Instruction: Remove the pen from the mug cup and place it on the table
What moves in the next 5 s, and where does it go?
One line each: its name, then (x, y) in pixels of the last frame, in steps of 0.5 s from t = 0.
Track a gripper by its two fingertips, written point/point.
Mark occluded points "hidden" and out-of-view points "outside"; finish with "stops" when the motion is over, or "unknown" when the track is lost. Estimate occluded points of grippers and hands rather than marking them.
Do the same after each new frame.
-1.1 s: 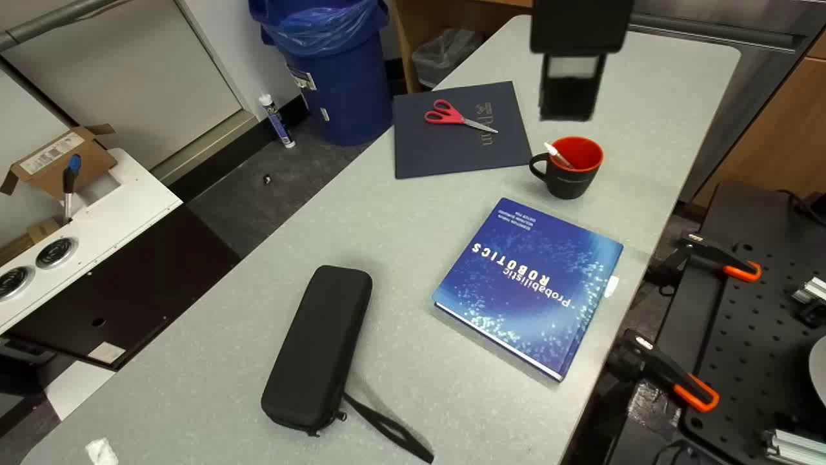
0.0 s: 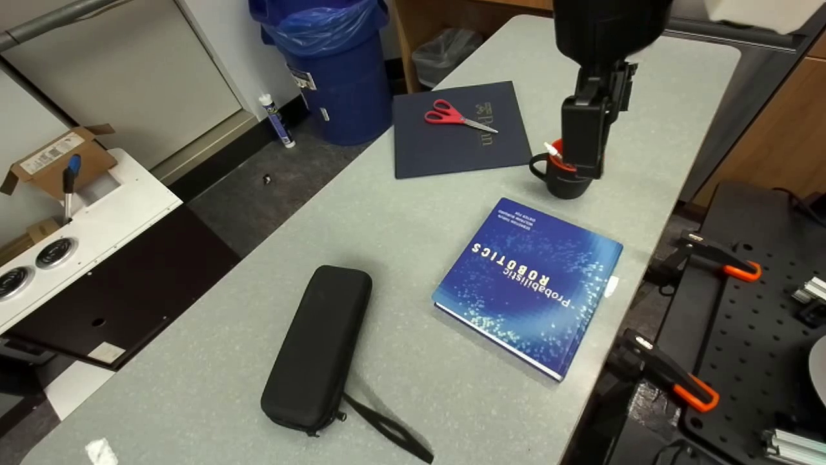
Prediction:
white pen: (564, 160) (564, 160) (564, 160) (564, 160) (564, 160) (564, 160) (564, 160) (565, 160) (573, 158) (580, 146) (548, 114)
gripper: (614, 106)/(589, 168) (610, 104)/(585, 167) (613, 93)/(582, 140) (608, 109)/(570, 145) (601, 112)/(564, 148) (582, 119)/(543, 151) (567, 130)/(530, 162) (561, 141)/(539, 159) (568, 143)/(563, 147) (576, 129)/(570, 134) (545, 80)/(539, 84)

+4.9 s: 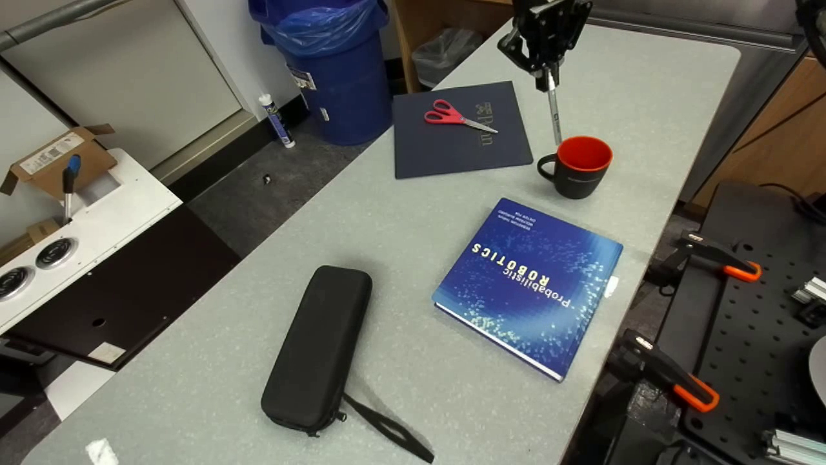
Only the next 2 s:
white pen: (554, 110) (513, 143) (485, 173) (483, 179) (481, 185)
gripper: (551, 82)/(545, 86) (509, 123)/(503, 127) (480, 157)/(475, 161) (476, 157)/(455, 172) (481, 149)/(442, 175)

